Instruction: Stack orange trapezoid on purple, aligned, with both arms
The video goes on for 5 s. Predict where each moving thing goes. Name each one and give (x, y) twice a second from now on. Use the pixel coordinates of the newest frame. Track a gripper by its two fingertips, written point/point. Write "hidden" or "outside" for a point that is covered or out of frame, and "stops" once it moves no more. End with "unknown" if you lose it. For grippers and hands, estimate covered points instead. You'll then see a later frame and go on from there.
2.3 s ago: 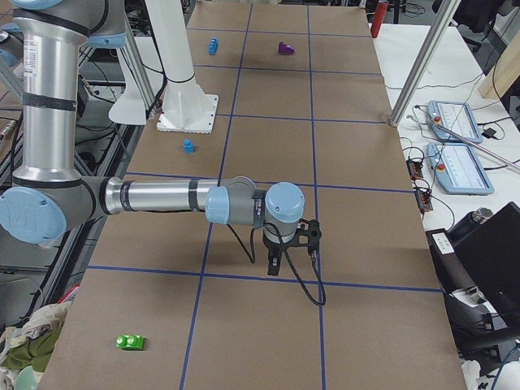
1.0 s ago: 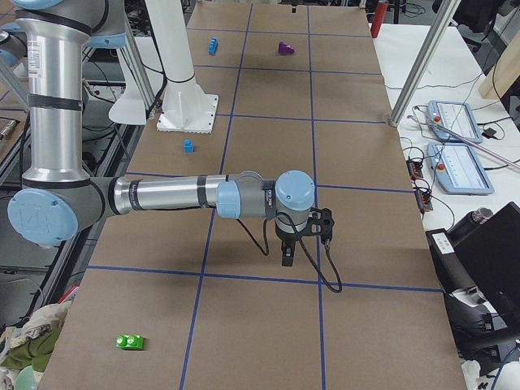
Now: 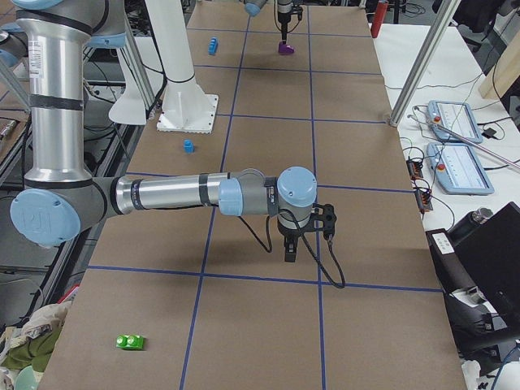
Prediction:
purple trapezoid block: (285, 49) (285, 49) (286, 49) (288, 52) (294, 63) (301, 75) (303, 92) (303, 110) (302, 113) stops
robot's left gripper: (284, 36)/(284, 45) (284, 44)/(283, 53) (282, 47)/(281, 54) (283, 48)/(282, 51) (291, 55)/(290, 58) (298, 77)/(295, 81) (304, 99)/(300, 103) (300, 110)/(296, 113) (297, 113)/(293, 116) (306, 106)/(296, 115) (314, 93)/(304, 103)
robot's right gripper: (290, 227)/(289, 256) (290, 226)/(289, 254) (290, 226)/(289, 254) (290, 225)/(289, 254) (291, 226)/(290, 254) (293, 227)/(292, 255) (298, 230)/(296, 258) (299, 228)/(298, 256) (300, 226)/(299, 255) (300, 220)/(301, 247) (288, 206)/(287, 230)

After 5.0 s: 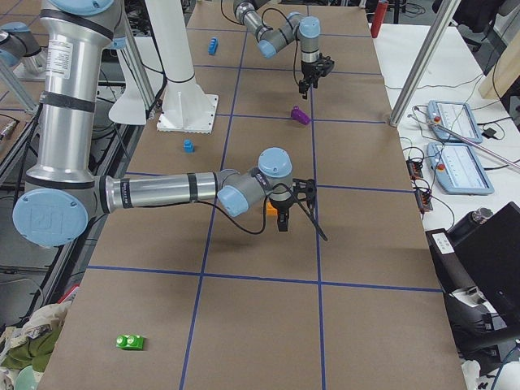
orange trapezoid block: (275, 209) (275, 209) (275, 209) (275, 209) (275, 209) (276, 205) (286, 176) (301, 133) (301, 120) (302, 106) (302, 100)
robot's left gripper: (314, 90)/(304, 100) (312, 58)/(303, 68) (312, 45)/(304, 54) (312, 44)/(304, 53) (311, 44)/(303, 53) (311, 44)/(302, 53) (306, 40)/(298, 49) (310, 24)/(302, 33) (313, 5)/(305, 13) outside/(306, 7) outside/(306, 7)
robot's right gripper: (287, 204)/(286, 228) (275, 195)/(275, 216) (273, 193)/(274, 213) (275, 199)/(275, 217) (272, 203)/(273, 216) (270, 204)/(270, 211) (281, 180)/(281, 187) (298, 127)/(297, 133) (303, 97)/(300, 101) (302, 95)/(297, 98) (300, 103)/(295, 105)

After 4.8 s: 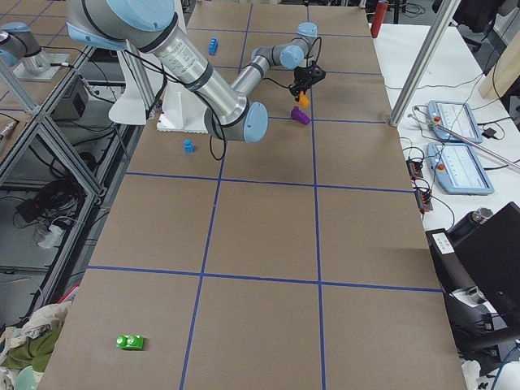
orange trapezoid block: (302, 99) (301, 102) (300, 104) (299, 106) stops
robot's left gripper: outside/(306, 7) outside/(306, 7) outside/(306, 7) (314, 0)/(306, 7) (314, 0)/(306, 8) (315, 1)/(306, 9) (315, 2)/(306, 9) (315, 1)/(307, 9) outside/(306, 4) outside/(299, 3) outside/(297, 1)
robot's right gripper: (301, 101)/(296, 104) (300, 103)/(295, 105) (299, 104)/(294, 106) (298, 107)/(293, 110) (297, 109)/(292, 111) (296, 109)/(292, 112) (300, 106)/(292, 111) (311, 92)/(298, 102) (319, 105)/(310, 120) (324, 170)/(326, 191) (296, 233)/(300, 258)

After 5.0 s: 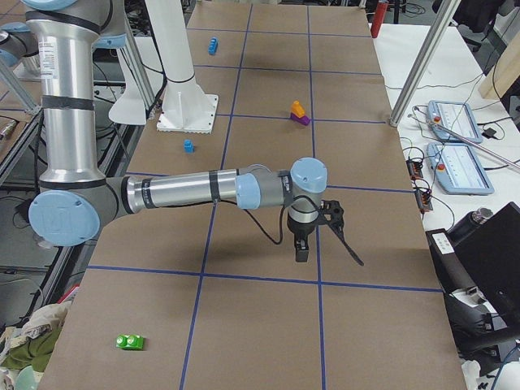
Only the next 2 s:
robot's right gripper: (295, 235)/(297, 262) (285, 241)/(283, 270) stops

